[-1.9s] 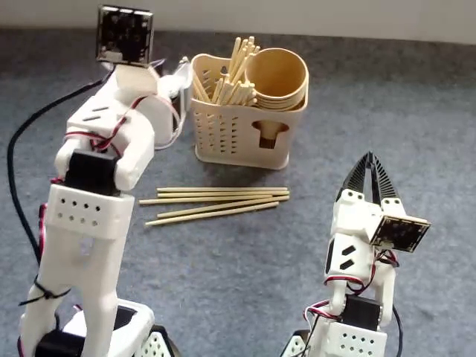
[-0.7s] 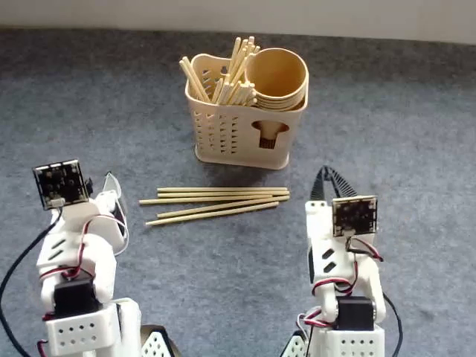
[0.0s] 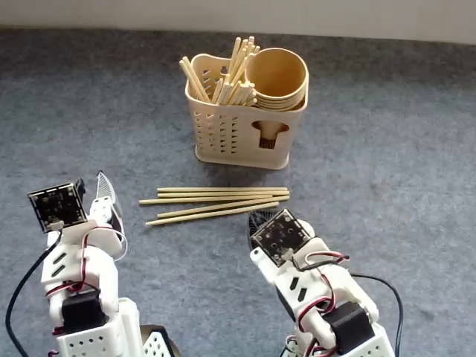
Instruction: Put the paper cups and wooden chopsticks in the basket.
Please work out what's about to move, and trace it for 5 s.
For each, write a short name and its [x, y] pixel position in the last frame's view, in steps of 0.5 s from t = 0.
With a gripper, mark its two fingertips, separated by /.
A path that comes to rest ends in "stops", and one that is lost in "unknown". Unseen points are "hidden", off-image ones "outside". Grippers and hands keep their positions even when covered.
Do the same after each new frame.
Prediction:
wooden chopstick: [212, 214] [212, 214] [212, 214] [212, 214] [212, 212] [212, 210] [212, 211] [214, 219] [216, 220] [215, 200] [210, 159]
wooden chopstick: [223, 207] [223, 207] [223, 207] [223, 207] [223, 206] [223, 205] [224, 206] [226, 213] [223, 220] [221, 204] [215, 165]
left gripper: [80, 178]/[100, 171] [79, 179]/[98, 172] [63, 184]/[82, 176] [57, 187]/[76, 178] stops
right gripper: [251, 213]/[254, 211] [231, 227]/[239, 219] [205, 232]/[214, 217] [190, 234]/[199, 214] [187, 225]/[194, 207] [188, 219]/[194, 204] [190, 219]/[195, 206] [192, 223]/[194, 214] [195, 215]/[198, 209] [199, 181]/[204, 177] [194, 129]/[202, 126]

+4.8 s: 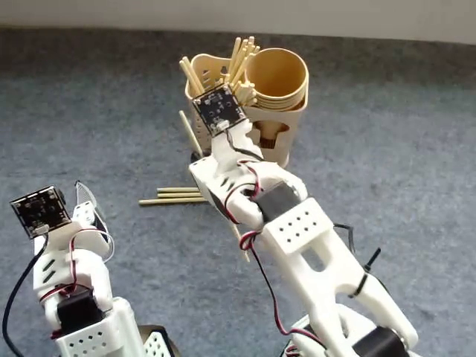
wooden chopstick: [215, 187] [204, 116] [200, 71] [208, 62] [216, 52] [207, 110] stops
wooden chopstick: [220, 192] [206, 125] [201, 81] [208, 72] [215, 63] [217, 110] stops
right gripper: [198, 155]/[204, 152] [189, 90]/[199, 87] [188, 47]/[200, 44] [199, 38]/[210, 35] [209, 29]/[221, 26] [200, 55]/[218, 45] [182, 122]/[200, 111] [182, 187]/[196, 174] [188, 203]/[198, 185] [190, 202]/[197, 186] [191, 200]/[197, 187]

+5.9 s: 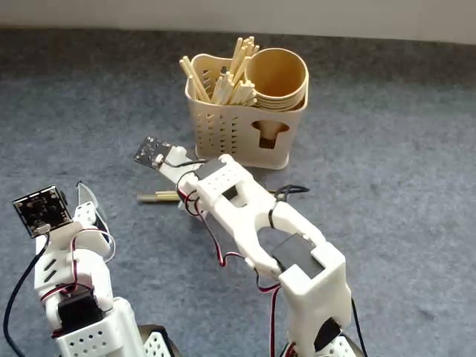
wooden chopstick: [204, 197] [214, 205] [220, 200] [202, 190] [184, 190] stops
wooden chopstick: [221, 195] [224, 202] [217, 186] [200, 147] [186, 88] [209, 26] [207, 46] [219, 93] [220, 115] stops
wooden chopstick: [221, 192] [224, 199] [217, 183] [200, 143] [185, 82] [208, 22] [206, 42] [213, 98] [210, 113] stops
left gripper: [59, 190]/[80, 182] [59, 190]/[80, 182] [59, 190]/[80, 182] [59, 190]/[80, 181] [59, 190]/[80, 181] [59, 190]/[80, 181] [59, 190]/[80, 181] [59, 190]/[80, 181] [59, 190]/[80, 181] [79, 181]/[98, 175] [93, 170]/[127, 164]
right gripper: [195, 199]/[197, 190] [201, 194]/[204, 187] [194, 170]/[199, 165] [182, 128]/[189, 123] [167, 70]/[178, 65] [195, 0]/[206, 0] [189, 4]/[201, 0] [204, 36]/[225, 24] [225, 166]/[242, 158] [242, 219]/[250, 214] [251, 209]/[256, 207]

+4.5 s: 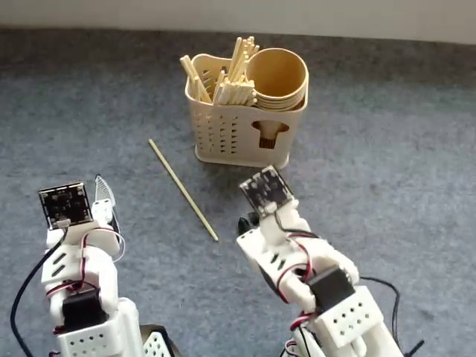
wooden chopstick: [184, 190] [184, 190] [184, 190] [183, 190] [177, 194] [164, 196] [147, 202] [139, 213] [133, 206] [109, 171] [91, 127]
left gripper: [79, 181]/[98, 175] [93, 170]/[127, 164] [106, 164]/[134, 152] [133, 162]/[155, 149] [146, 156]/[158, 150] [140, 157]/[148, 154] [121, 164]/[127, 160] [105, 172]/[111, 168] [96, 164]/[102, 160] [70, 134]/[75, 130] [55, 98]/[62, 94]
right gripper: [242, 219]/[250, 214] [251, 209]/[256, 207] [248, 201]/[253, 199] stops

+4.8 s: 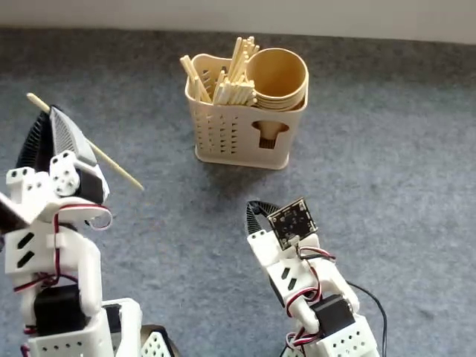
wooden chopstick: [86, 142] [99, 103] [132, 27] [164, 37] [195, 61] [213, 109] stops
left gripper: [47, 111]/[53, 106] [68, 79]/[76, 77] [98, 5]/[107, 5] [139, 0]/[147, 0] [173, 1]/[182, 1] [172, 17]/[190, 16] [157, 71]/[174, 70] [141, 125]/[158, 124] [140, 145]/[148, 144] [140, 162]/[150, 162] [133, 180]/[153, 180]
right gripper: [248, 203]/[252, 201] [248, 203]/[252, 201] [248, 203]/[252, 201] [248, 203]/[252, 201] [248, 203]/[252, 201] [248, 203]/[252, 201] [247, 198]/[251, 196] [247, 194]/[251, 192] [247, 194]/[251, 192] [257, 190]/[261, 188] [283, 184]/[287, 183]

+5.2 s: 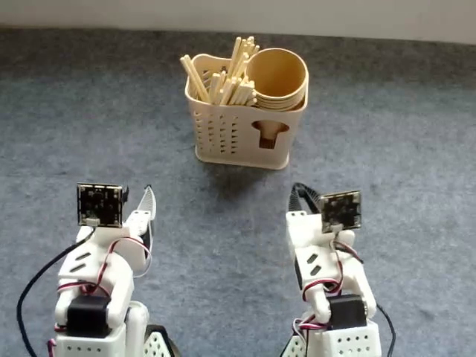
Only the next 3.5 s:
left gripper: [127, 187]/[149, 185] [138, 215]/[158, 215] [138, 212]/[157, 210] [128, 222]/[147, 220] [129, 245]/[148, 243] [130, 249]/[149, 248] stops
right gripper: [295, 184]/[299, 183] [312, 184]/[315, 184] [309, 204]/[313, 203] [295, 239]/[300, 237] [331, 241]/[336, 240] [332, 254]/[336, 254] stops

